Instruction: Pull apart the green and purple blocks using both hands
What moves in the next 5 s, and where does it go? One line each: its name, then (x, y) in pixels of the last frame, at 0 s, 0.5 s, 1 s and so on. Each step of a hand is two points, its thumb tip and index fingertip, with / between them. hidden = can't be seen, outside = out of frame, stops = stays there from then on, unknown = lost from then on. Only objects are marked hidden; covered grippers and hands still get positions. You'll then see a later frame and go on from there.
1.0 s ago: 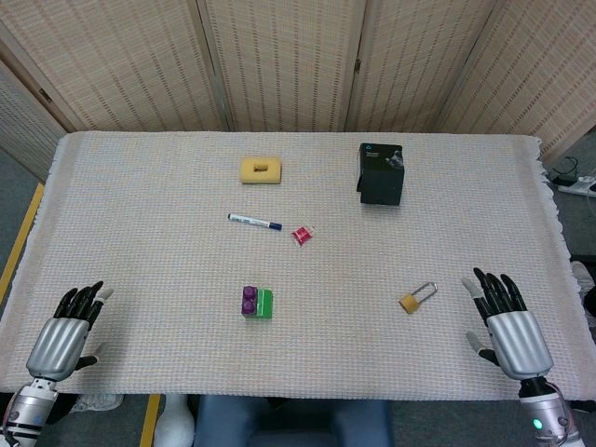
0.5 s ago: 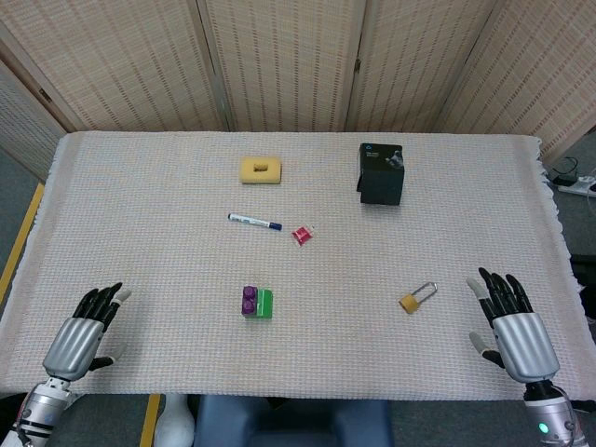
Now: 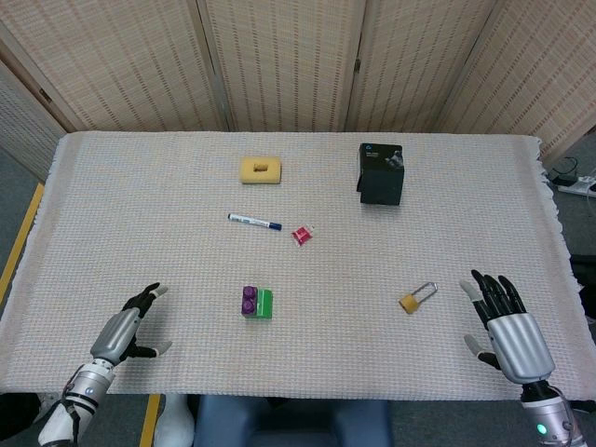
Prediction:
purple block: (249, 301) (249, 301) (249, 301) (249, 301) (249, 301) (249, 301) (249, 301) (248, 300) (243, 295) (233, 293) (234, 299)
green block: (260, 304) (260, 304) (260, 304) (260, 304) (260, 304) (260, 304) (260, 304) (259, 303) (256, 297) (250, 292) (252, 297)
left robot hand: (171, 342)/(168, 288) (210, 326)/(211, 277) (227, 316)/(232, 273) (241, 318)/(245, 272) (247, 317)/(251, 276) (248, 317)/(251, 278) (251, 316)/(253, 283) (252, 314)/(253, 283) (247, 311)/(248, 279) (238, 310)/(237, 277) (240, 315)/(239, 282)
right robot hand: (465, 335)/(460, 281) (468, 335)/(464, 280) (467, 334)/(462, 279) (468, 334)/(464, 278) (473, 334)/(471, 278) (472, 335)/(469, 279) (472, 335)/(469, 279) (470, 336)/(467, 280) (465, 334)/(463, 277) (440, 328)/(439, 271) (387, 326)/(385, 270)

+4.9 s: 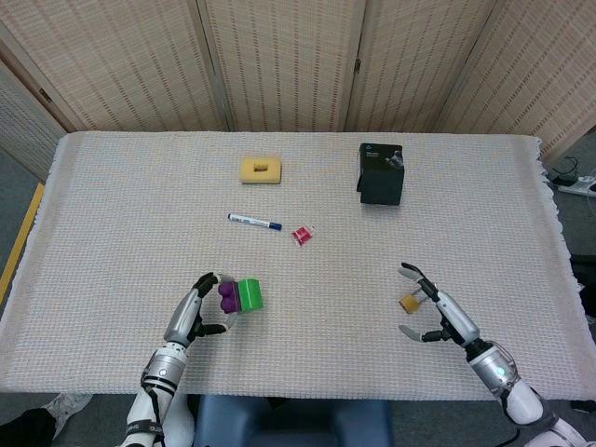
purple block: (229, 297) (254, 306) (262, 304) (268, 308) (270, 310) (267, 303) (257, 295) (232, 293) (227, 298) (238, 301) (239, 299)
green block: (247, 295) (273, 305) (280, 303) (286, 307) (289, 310) (290, 309) (299, 303) (332, 290) (367, 285) (352, 277) (352, 274)
left robot hand: (236, 313)/(234, 280) (260, 324)/(260, 289) (268, 321)/(267, 287) (274, 325)/(273, 290) (276, 328)/(275, 293) (274, 320)/(272, 284) (263, 313)/(262, 277) (237, 311)/(236, 276) (232, 313)/(231, 282) (235, 316)/(231, 269) (180, 310)/(187, 264)
right robot hand: (399, 326)/(399, 269) (339, 327)/(330, 271) (310, 328)/(299, 273) (296, 332)/(285, 278) (290, 329)/(281, 289) (293, 326)/(286, 289) (306, 320)/(297, 284) (341, 308)/(328, 272) (375, 302)/(361, 268) (369, 302)/(359, 252) (400, 299)/(391, 250)

